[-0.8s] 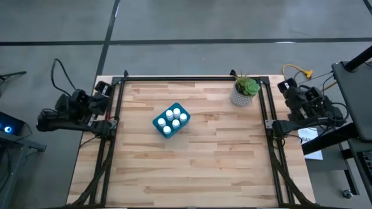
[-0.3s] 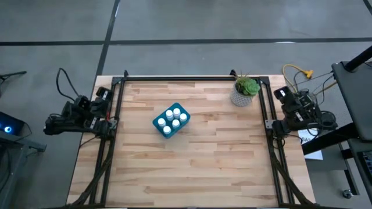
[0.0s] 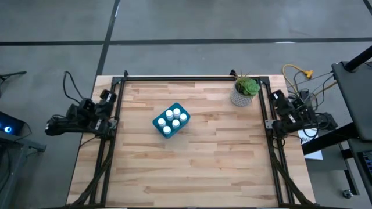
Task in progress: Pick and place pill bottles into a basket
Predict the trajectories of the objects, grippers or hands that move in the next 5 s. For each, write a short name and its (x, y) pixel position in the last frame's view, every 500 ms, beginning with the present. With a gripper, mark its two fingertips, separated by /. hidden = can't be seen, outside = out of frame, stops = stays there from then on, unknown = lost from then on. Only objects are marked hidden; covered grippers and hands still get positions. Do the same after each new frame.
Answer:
robot's left gripper: (117, 105)/(117, 105) (127, 109)/(127, 109) (142, 116)/(142, 116) (146, 120)/(146, 120) stops
robot's right gripper: (280, 96)/(280, 96) (260, 103)/(260, 103) (245, 111)/(245, 111) (236, 125)/(236, 125) (235, 130)/(235, 130) stops

